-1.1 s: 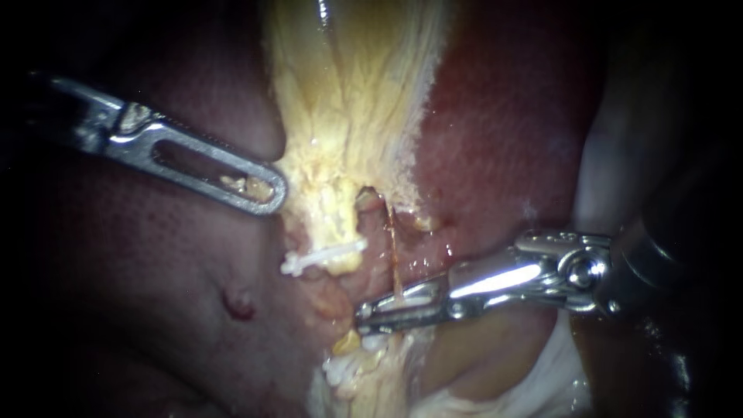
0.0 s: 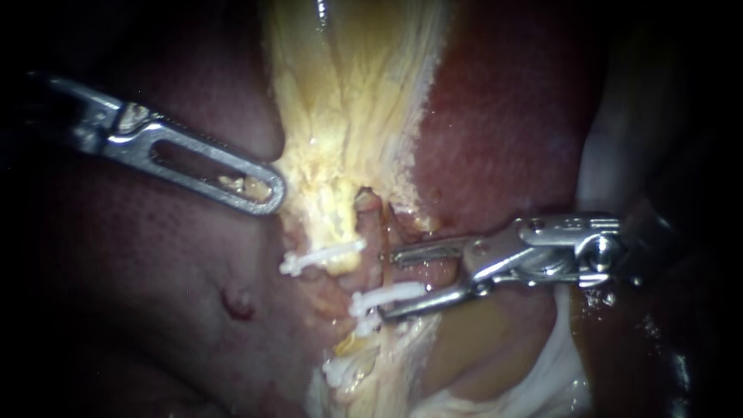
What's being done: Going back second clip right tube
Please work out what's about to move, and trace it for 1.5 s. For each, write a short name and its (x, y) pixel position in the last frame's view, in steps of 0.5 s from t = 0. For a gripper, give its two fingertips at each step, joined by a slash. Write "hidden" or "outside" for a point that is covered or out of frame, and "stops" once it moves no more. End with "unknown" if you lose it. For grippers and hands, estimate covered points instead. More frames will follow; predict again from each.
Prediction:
left gripper: (281, 194)/(277, 201) (280, 194)/(276, 201) (303, 197)/(299, 204) (336, 200)/(332, 207)
right gripper: (389, 255)/(383, 317) (444, 224)/(449, 291) (472, 203)/(479, 275) (472, 203)/(479, 275)

